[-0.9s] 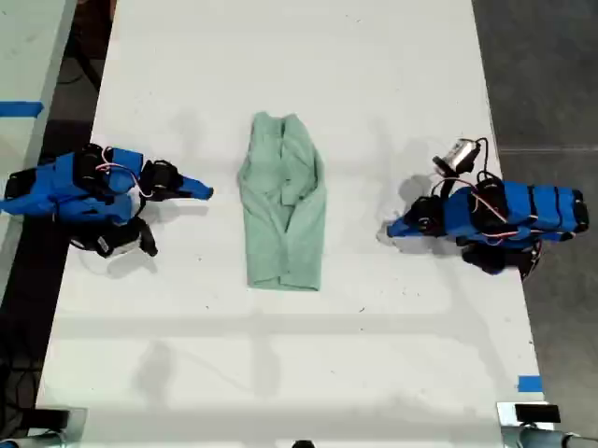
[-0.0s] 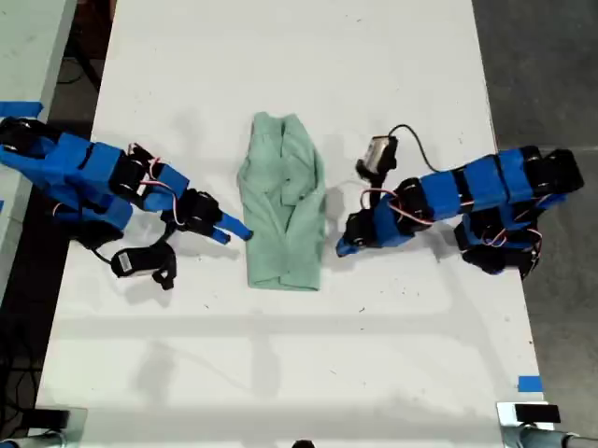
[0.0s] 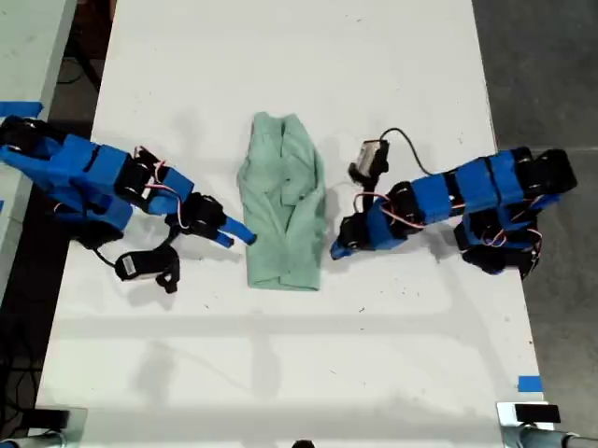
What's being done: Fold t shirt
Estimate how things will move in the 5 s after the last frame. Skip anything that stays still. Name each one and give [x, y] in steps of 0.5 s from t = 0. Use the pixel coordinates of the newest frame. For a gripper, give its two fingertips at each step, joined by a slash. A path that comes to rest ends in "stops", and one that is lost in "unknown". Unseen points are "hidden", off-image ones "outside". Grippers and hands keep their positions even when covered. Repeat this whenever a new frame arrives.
mint green shirt: [283, 203] [283, 204] [285, 204] [281, 203] [277, 201] [276, 185] stops
robot's left gripper: [241, 246]/[253, 244] [257, 267]/[270, 268] [263, 269]/[263, 269] [268, 275]/[280, 276] [274, 277]/[274, 277] [259, 181]/[262, 181] [221, 104]/[222, 104] [200, 173]/[200, 173] [214, 196]/[214, 196] stops
robot's right gripper: [331, 249]/[333, 249] [316, 263]/[336, 264] [318, 263]/[320, 263] [319, 262]/[321, 262] [310, 263]/[312, 263] [285, 169]/[289, 170] [343, 111]/[344, 112] [371, 209]/[371, 209] [395, 224]/[395, 224] [403, 226]/[403, 226] [404, 227]/[404, 227]

